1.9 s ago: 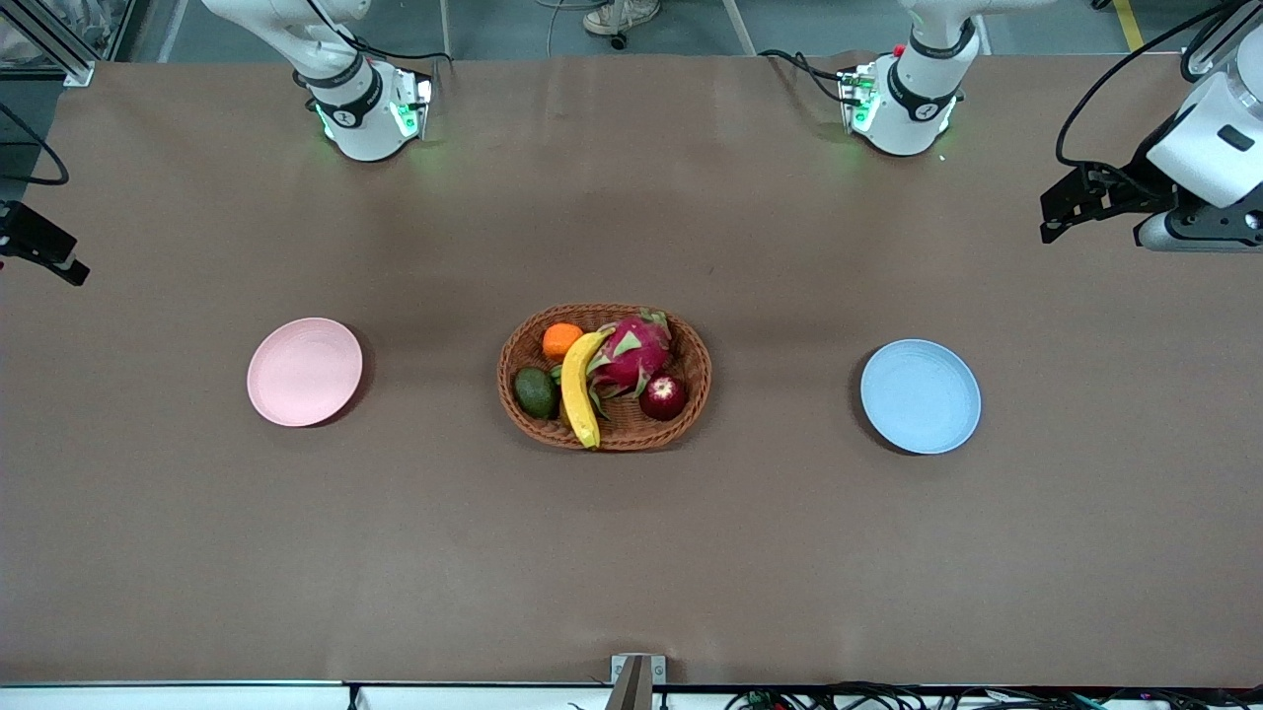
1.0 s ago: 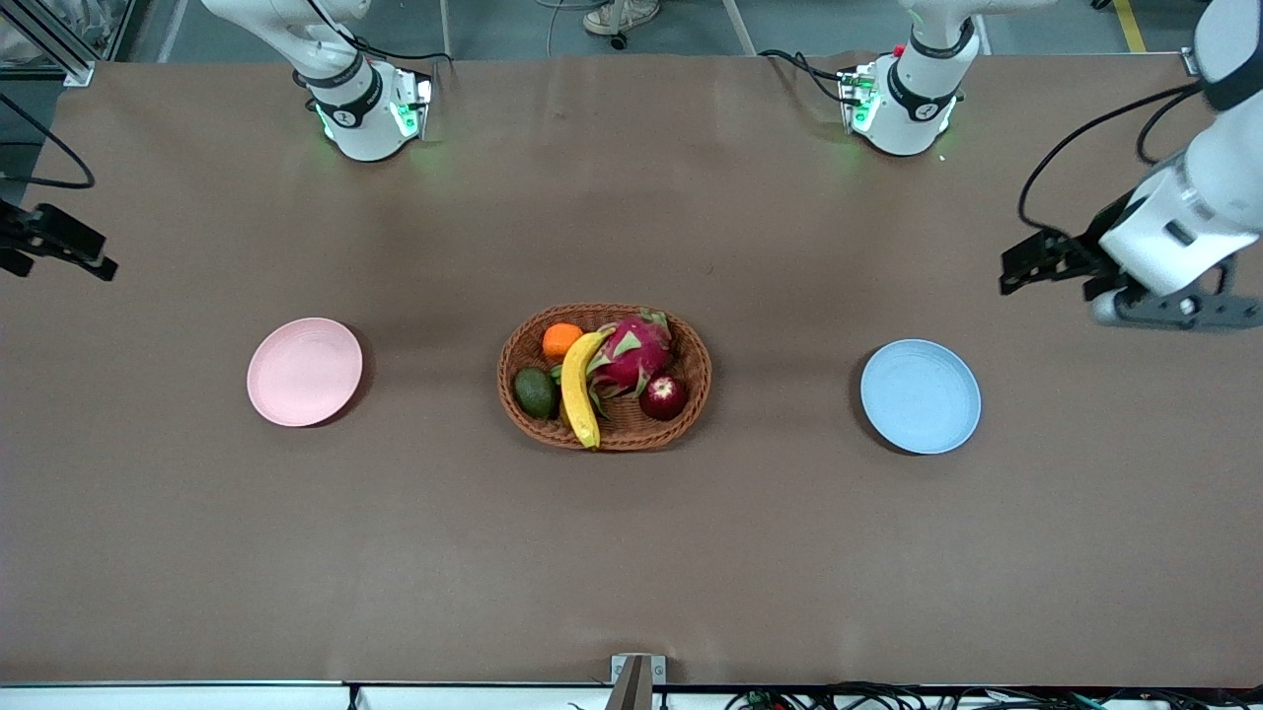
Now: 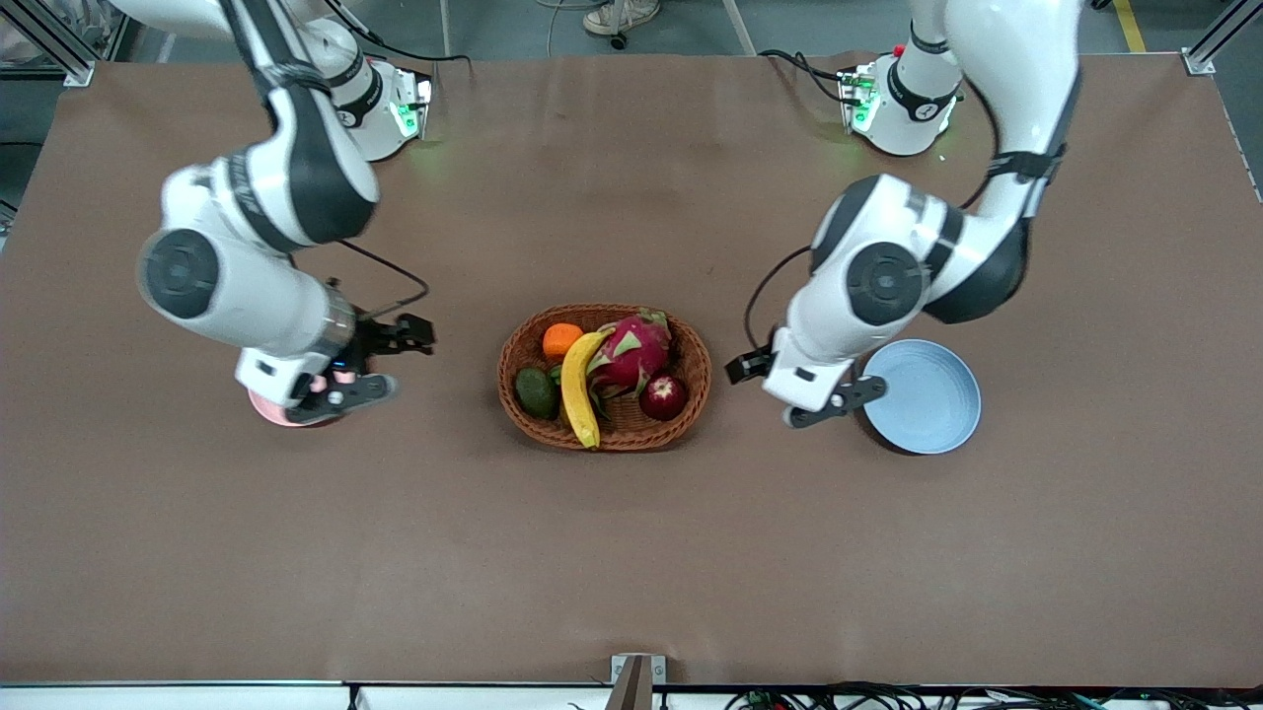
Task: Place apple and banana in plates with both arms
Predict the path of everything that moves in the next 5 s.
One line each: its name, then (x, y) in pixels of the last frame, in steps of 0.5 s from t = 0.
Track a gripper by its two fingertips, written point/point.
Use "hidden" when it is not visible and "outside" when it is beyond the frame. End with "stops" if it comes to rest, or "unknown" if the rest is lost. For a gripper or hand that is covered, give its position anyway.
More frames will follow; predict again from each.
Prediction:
red apple: (663, 396) (663, 396) (663, 396) (665, 396) (667, 395) (673, 395) (795, 404) (877, 408) (923, 401) (923, 389) (920, 389)
robot's left gripper: (744, 374)/(800, 353) (675, 397)/(719, 367) (643, 397)/(684, 365) (638, 410)/(676, 380) (642, 409)/(668, 387) (665, 398)/(693, 373) (785, 411)/(814, 383) (870, 422)/(900, 397) (915, 412)/(946, 390) (916, 398)/(945, 379) (911, 397)/(940, 380)
robot's right gripper: (366, 366)/(425, 348) (444, 380)/(498, 361) (460, 391)/(511, 373) (468, 392)/(515, 375) (485, 391)/(527, 377) (505, 390)/(544, 377) (528, 394)/(567, 380) (545, 395)/(583, 380) (551, 398)/(585, 385) stops

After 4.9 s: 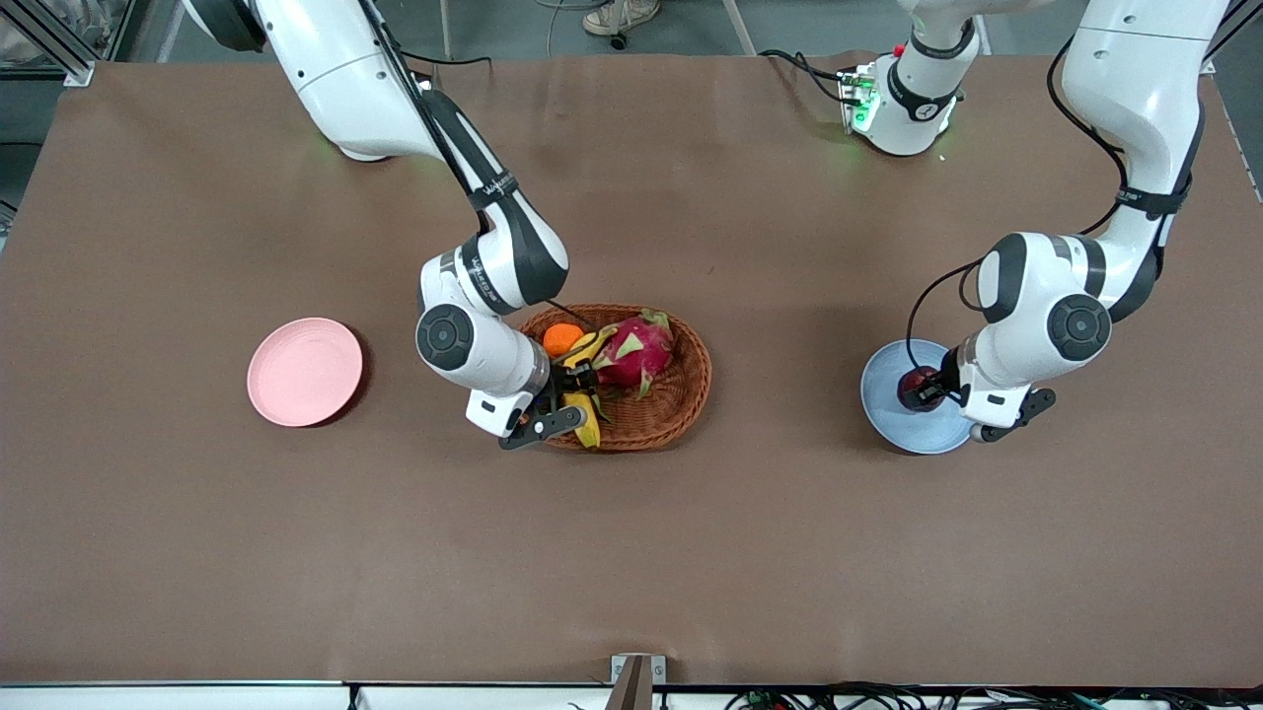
yellow banana: (580, 387) (584, 387) (529, 402) (435, 414) (273, 405) (271, 375) (276, 361) (289, 362) (277, 363) stops
robot's left gripper: (911, 397)/(939, 379) (913, 408)/(957, 383) (931, 414)/(979, 388) (988, 370)/(1052, 347) (1063, 299)/(1149, 294) (1066, 238)/(1153, 238) (1050, 207)/(1136, 209) stops
robot's right gripper: (557, 402)/(590, 389) (569, 398)/(590, 389) (561, 407)/(582, 399) (415, 424)/(437, 419) (249, 410)/(269, 404) (250, 382)/(271, 376) (261, 363)/(281, 357) (271, 368)/(291, 362) (224, 380)/(274, 366) (75, 350)/(141, 338) outside/(50, 319)

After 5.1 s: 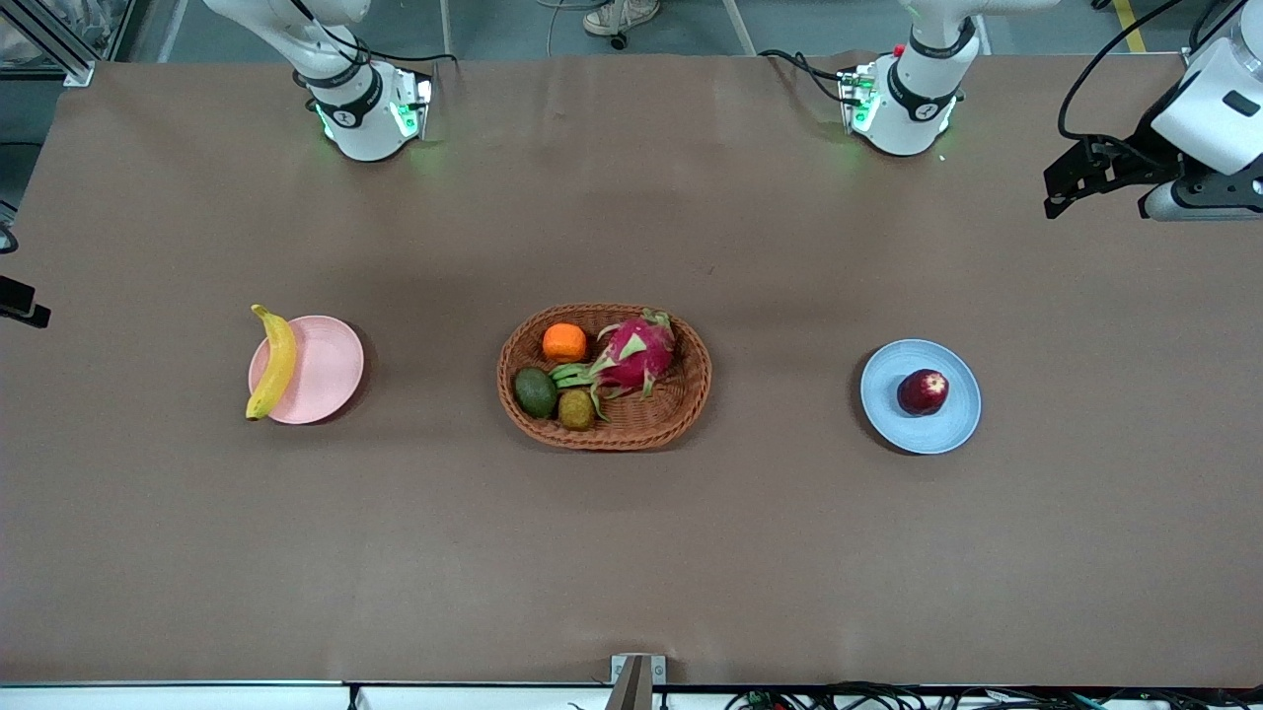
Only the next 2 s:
robot's right gripper: outside/(45, 320) outside/(52, 336) outside/(68, 304) (7, 271)/(85, 278) (15, 268)/(92, 274)

